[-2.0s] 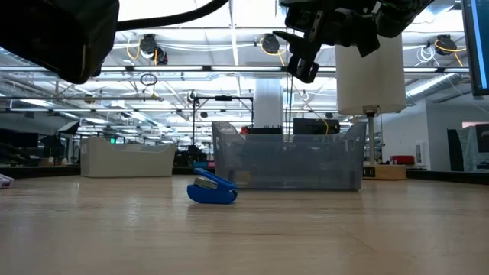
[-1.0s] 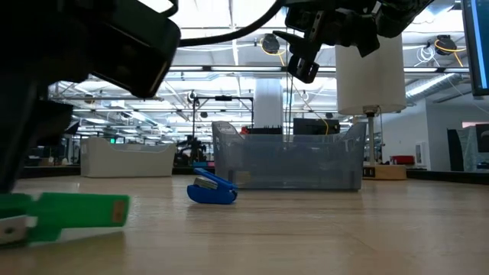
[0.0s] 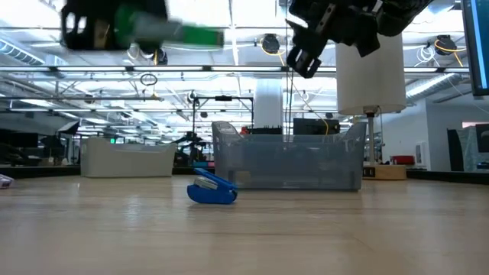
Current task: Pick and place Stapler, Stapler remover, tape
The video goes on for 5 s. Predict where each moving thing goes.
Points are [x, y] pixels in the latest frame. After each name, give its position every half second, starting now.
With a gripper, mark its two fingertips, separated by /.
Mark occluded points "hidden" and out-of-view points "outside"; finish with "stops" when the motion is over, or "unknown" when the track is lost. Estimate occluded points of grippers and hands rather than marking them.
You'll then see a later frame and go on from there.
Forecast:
robot's left gripper: [159, 46]/[166, 22] outside outside outside outside outside outside outside outside outside outside
robot's right gripper: outside/[289, 19] outside outside outside outside outside outside outside outside outside outside

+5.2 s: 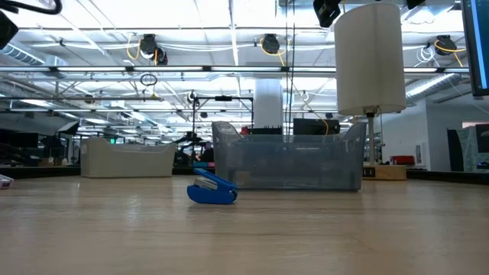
robot's left gripper: outside outside outside outside [27, 67]/[61, 59] [190, 82]/[198, 78] [219, 134]/[223, 132] [231, 152]/[233, 150] [245, 153]/[247, 152] [239, 170]/[241, 171] [238, 177]/[240, 178]
robot's right gripper: outside outside outside outside outside outside [310, 10]/[308, 23] [325, 27]/[324, 38] [337, 34]/[336, 46] stops

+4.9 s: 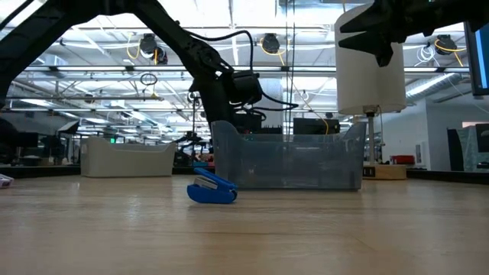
robot's left gripper: [238, 178]/[240, 179] [241, 159]/[241, 161] [252, 157]/[246, 161] [256, 158]/[249, 162] [256, 162]/[249, 167] [255, 163]/[248, 167] [255, 160]/[252, 162] [268, 137]/[270, 136] [266, 144]/[271, 141] [245, 158]/[261, 154] [244, 176]/[266, 170]
robot's right gripper: [340, 31]/[339, 44] [340, 31]/[339, 45] [340, 32]/[339, 45] [339, 31]/[339, 45] [339, 30]/[338, 44] [339, 27]/[338, 42] [338, 25]/[338, 41] [338, 25]/[338, 42] [340, 20]/[339, 38] [348, 8]/[343, 29] outside/[348, 22]

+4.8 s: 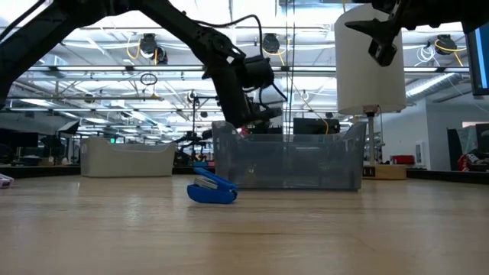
yellow tape: [251, 175] [251, 175] [251, 175] [252, 167] [222, 119] [143, 55] hidden hidden hidden hidden hidden
robot's left gripper: [244, 163]/[264, 157] [241, 179]/[264, 173] [243, 178]/[255, 175] [246, 177]/[253, 176] [232, 132]/[238, 130] [142, 63]/[149, 62] outside outside outside outside outside
robot's right gripper: [352, 3]/[346, 25] outside/[349, 21] outside/[349, 21] outside/[349, 21] outside/[349, 21] outside/[349, 22] outside/[354, 17] stops

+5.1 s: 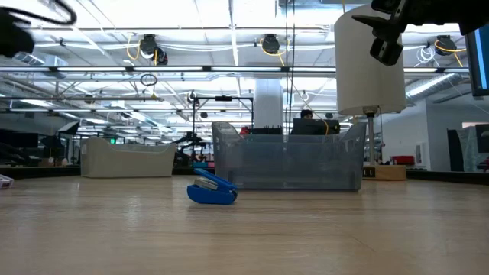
robot's left gripper: outside [135, 33]/outside [224, 95]/[221, 62] [224, 160]/[215, 146] [220, 195]/[214, 194] [208, 195]/[207, 193] [38, 87]/[42, 81] outside outside outside outside

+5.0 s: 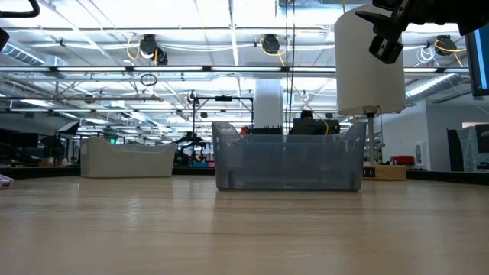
light purple stapler: [2, 181] [2, 181] [2, 181] [2, 181] [2, 181] [2, 181] [1, 181] hidden [9, 179] stops
robot's left gripper: outside outside [38, 82]/[38, 76] [12, 135]/[4, 134] outside outside outside outside [8, 172]/[8, 172] [29, 159]/[29, 159] [8, 155]/outside
robot's right gripper: outside/[357, 13] outside/[357, 13] outside/[353, 18] outside/[350, 21] outside/[348, 23] [353, 2]/[347, 24] stops

